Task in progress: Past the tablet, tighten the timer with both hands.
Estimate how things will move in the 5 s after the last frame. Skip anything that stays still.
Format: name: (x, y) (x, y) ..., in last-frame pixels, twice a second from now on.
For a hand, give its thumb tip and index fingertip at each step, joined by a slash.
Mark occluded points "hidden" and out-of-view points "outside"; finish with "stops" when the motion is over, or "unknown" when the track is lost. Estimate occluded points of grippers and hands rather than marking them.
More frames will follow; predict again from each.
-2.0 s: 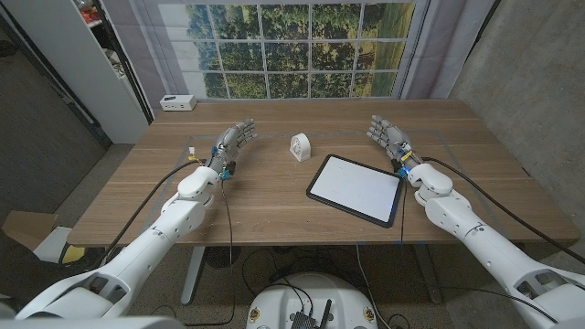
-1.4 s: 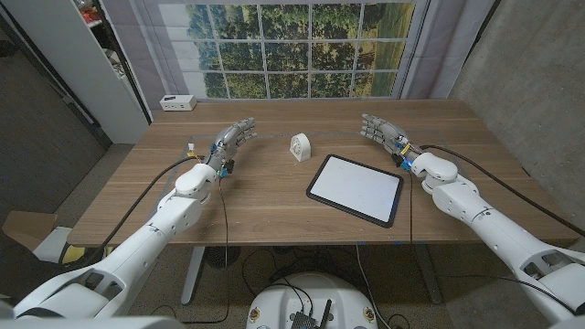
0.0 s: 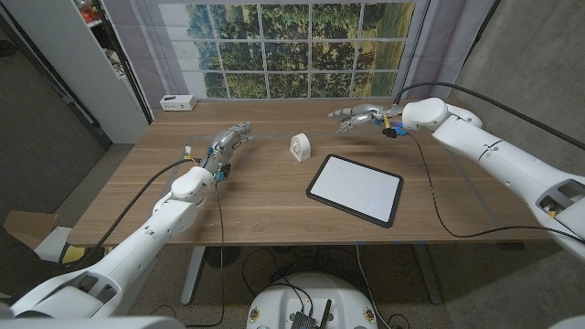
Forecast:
right hand: (337, 132)/(328, 115) (332, 138)/(319, 119) (327, 141)/(310, 120) (321, 142)/(300, 124) (314, 143)/(291, 126) (311, 145)/(291, 131) (309, 148)/(291, 134) stops

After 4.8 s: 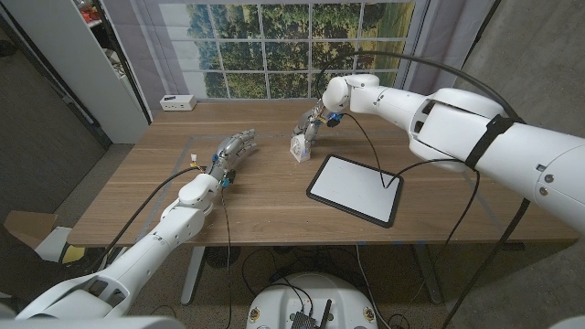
white timer: (301, 148) (300, 150) (300, 149) (300, 146) (297, 139) (295, 135) (293, 132) stops
left hand: (256, 143)/(255, 129) (256, 144)/(254, 129) (258, 139)/(256, 126) (260, 136)/(259, 124) (265, 135)/(262, 122) (270, 131)/(265, 119) (274, 129)/(271, 117) (276, 129)/(275, 118) stops
right hand: (305, 151)/(292, 137) (305, 153)/(292, 138) (306, 151)/(294, 137) (305, 148)/(294, 133) (303, 142)/(293, 127) (300, 138)/(293, 122) (298, 135)/(293, 120) stops

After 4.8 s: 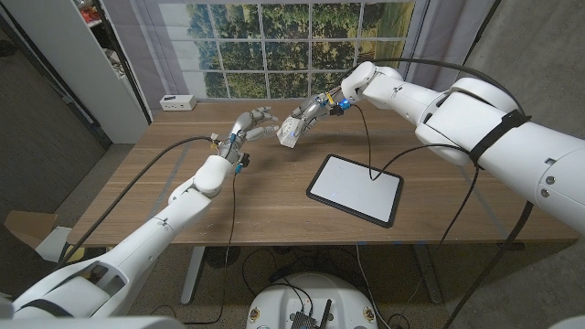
left hand: (279, 128)/(278, 119) (280, 129)/(280, 120) (280, 130)/(282, 122) (282, 128)/(284, 121) (284, 127)/(287, 120) stops

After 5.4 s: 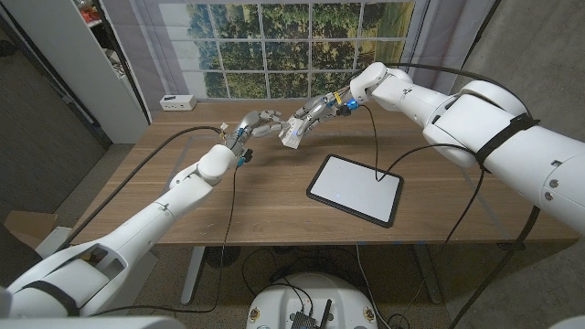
white timer: (292, 133) (292, 132) (294, 129) (296, 128) (298, 126) (298, 124) stops
left hand: (282, 126)/(289, 125) (282, 127)/(289, 125) (284, 127)/(290, 113) (285, 126)/(290, 111) (287, 125)/(290, 110) (286, 125)/(291, 111) (287, 122)/(289, 110) (284, 115)/(284, 106) (285, 115)/(285, 107) (286, 117)/(292, 108) (287, 117)/(296, 108)
right hand: (297, 134)/(293, 118) (297, 133)/(293, 118) (298, 130)/(296, 114) (300, 128)/(298, 113) (303, 125)/(301, 111) (303, 123)/(301, 108) stops

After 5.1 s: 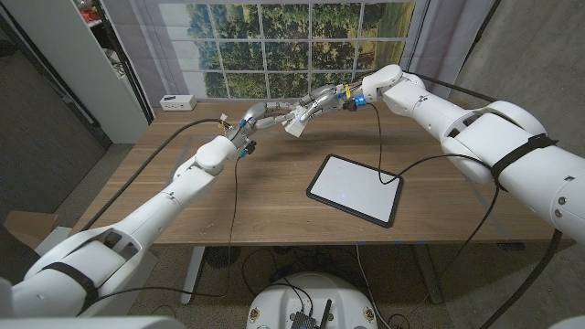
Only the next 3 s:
left hand: (287, 117)/(296, 108) (287, 117)/(295, 109) (286, 117)/(294, 110) (288, 115)/(295, 107) (291, 105)/(301, 102) stops
right hand: (301, 120)/(298, 105) (302, 118)/(300, 104) (304, 116)/(301, 102) (304, 113)/(301, 101) (302, 109)/(300, 98) (306, 112)/(303, 101) (311, 113)/(309, 101)

